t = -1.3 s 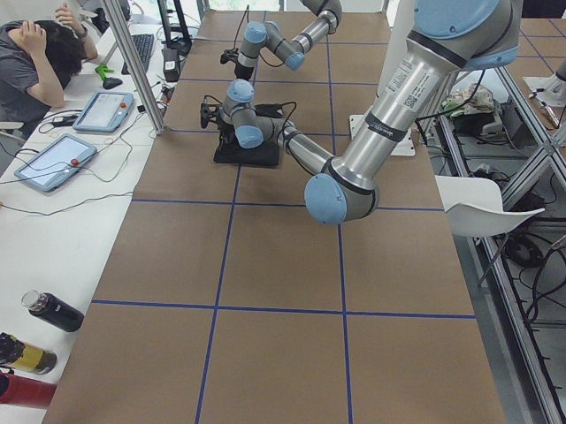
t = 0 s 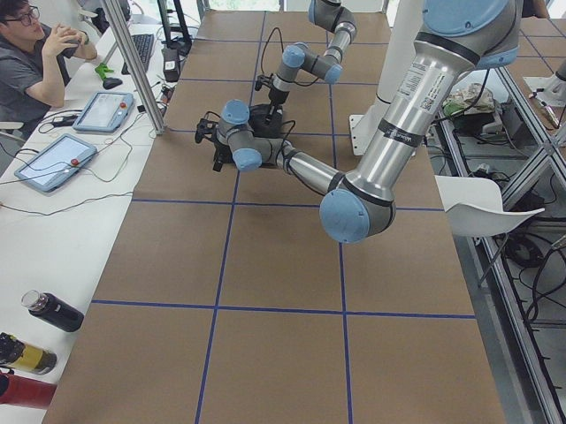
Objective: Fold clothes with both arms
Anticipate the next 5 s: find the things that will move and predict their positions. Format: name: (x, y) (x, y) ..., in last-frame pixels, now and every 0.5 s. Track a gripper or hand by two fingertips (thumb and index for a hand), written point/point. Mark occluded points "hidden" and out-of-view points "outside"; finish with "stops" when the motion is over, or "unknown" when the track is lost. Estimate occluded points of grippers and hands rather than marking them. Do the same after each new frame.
human hand on the left: (65, 30)/(75, 33) (63, 36)/(76, 40) (62, 37)/(74, 41) (66, 43)/(77, 48) (73, 52)/(83, 57) (80, 60)/(89, 66) stops
human hand on the right: (67, 30)/(58, 30) (65, 34)/(55, 37) (65, 34)/(54, 38) (71, 41)/(63, 46) (78, 49)/(76, 55) (86, 58)/(88, 65) stops
robot's left gripper: (216, 169)/(222, 150) (216, 166)/(223, 147) (220, 163)/(227, 143) (223, 163)/(229, 143) (223, 166)/(229, 146) (219, 182)/(231, 165) (220, 240)/(237, 219) (254, 284)/(265, 256) (274, 296)/(279, 265) (270, 295)/(277, 264) (267, 295)/(277, 264)
robot's right gripper: (266, 124)/(266, 124) (250, 126)/(250, 126) (222, 113)/(222, 113) (209, 107)/(209, 107) (217, 101)/(219, 97) (235, 70)/(237, 59) (254, 40)/(253, 30) (272, 19)/(268, 10) (290, 7)/outside (294, 7)/outside (295, 7)/outside

